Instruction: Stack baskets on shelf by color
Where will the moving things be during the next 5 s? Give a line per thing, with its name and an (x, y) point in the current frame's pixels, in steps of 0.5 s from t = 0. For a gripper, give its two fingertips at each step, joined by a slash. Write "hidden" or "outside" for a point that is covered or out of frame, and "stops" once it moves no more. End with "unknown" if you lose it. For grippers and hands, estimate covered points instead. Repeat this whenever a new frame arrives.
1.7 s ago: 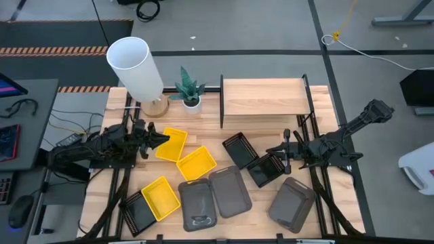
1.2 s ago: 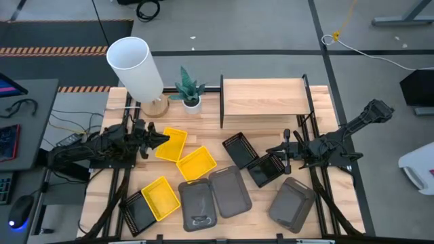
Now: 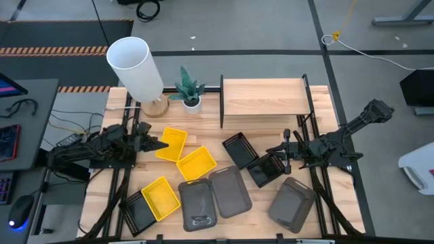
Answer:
yellow basket: (161, 199) (161, 199) (161, 199) (161, 199) (161, 199) (161, 199) (161, 197) (158, 199) (158, 186) (166, 159) (167, 144)
robot's left gripper: (168, 146)/(167, 146) (163, 155)/(163, 155) (160, 177)/(160, 177) (163, 196)/(163, 196) (153, 178)/(154, 180) (149, 181)/(153, 188) (151, 182)/(154, 187) (153, 183)/(153, 183) (150, 173)/(150, 173) (160, 141)/(160, 141) (166, 126)/(166, 127)

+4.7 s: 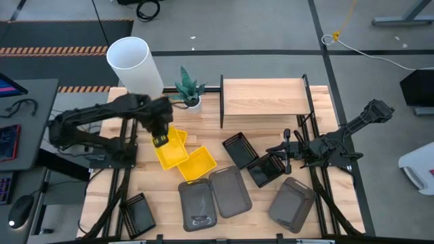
robot's left gripper: (164, 133)/(164, 134) (169, 125)/(169, 126) (172, 131)/(171, 131) (173, 135)/(172, 138) (174, 126)/(171, 136) (175, 128)/(174, 134) (174, 143)/(175, 146) (152, 180)/(153, 183) (146, 203)/(145, 208) (153, 201)/(147, 209) (152, 204)/(149, 207)

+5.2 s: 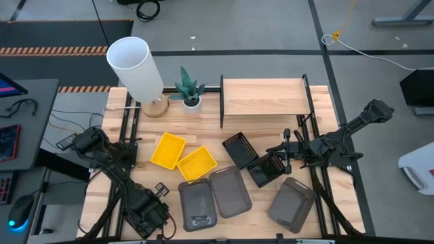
black basket: (143, 216) (153, 204) (161, 173) (164, 153) (166, 149) (167, 155) stops
robot's left gripper: (151, 205)/(151, 206) (156, 193)/(156, 193) (157, 163)/(157, 163) (155, 143)/(155, 143) (155, 146)/(155, 146) (155, 154)/(156, 154) (153, 152)/(160, 156) (154, 149)/(161, 153) (155, 149)/(159, 152) (157, 148)/(159, 150) (157, 146)/(162, 149)

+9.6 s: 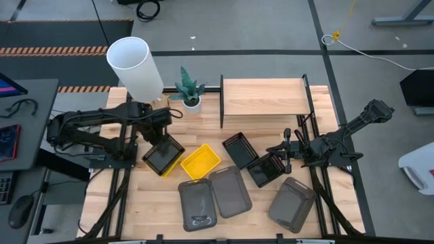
black basket: (163, 155) (173, 142) (186, 135) (200, 141) (205, 146) (206, 149) (206, 150) (205, 152) (205, 152) (207, 152) (213, 152)
robot's left gripper: (159, 143)/(159, 144) (167, 130)/(168, 130) (178, 123)/(178, 123) (195, 128)/(195, 128) (197, 137)/(198, 138) (199, 140)/(200, 141) (201, 140)/(202, 140) (200, 142)/(201, 142) (201, 141)/(201, 141) (204, 139)/(204, 139) (203, 137)/(205, 139)
robot's right gripper: (266, 149)/(266, 148) (266, 143)/(266, 143) (267, 138)/(267, 137) (280, 122)/(280, 121) (253, 132)/(253, 131) (230, 139)/(232, 135) (218, 144)/(221, 137) (219, 138)/(222, 132) (217, 137)/(220, 131) (216, 140)/(218, 135) (218, 139)/(218, 138)

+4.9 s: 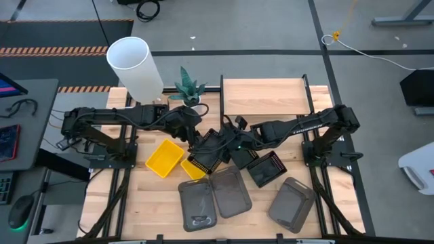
black basket: (208, 151) (230, 156) (251, 161) (264, 164) (263, 167) (262, 170) (262, 171) stops
robot's left gripper: (204, 138)/(205, 140) (196, 132)/(203, 140) (194, 132)/(198, 139) (195, 132)/(199, 138) (195, 134)/(199, 139) (195, 134)/(199, 139) (197, 137)/(201, 142) (196, 144)/(199, 149) (189, 148)/(191, 153) (187, 142)/(188, 147) (187, 142)/(188, 147)
robot's right gripper: (218, 138)/(218, 138) (233, 143)/(233, 143) (269, 149)/(269, 149) (278, 151)/(278, 151) (276, 155)/(276, 154) (275, 166)/(278, 163) (264, 155)/(269, 152) (253, 150)/(257, 146) (248, 152)/(251, 148) (249, 153)/(249, 153) (248, 145)/(248, 145)

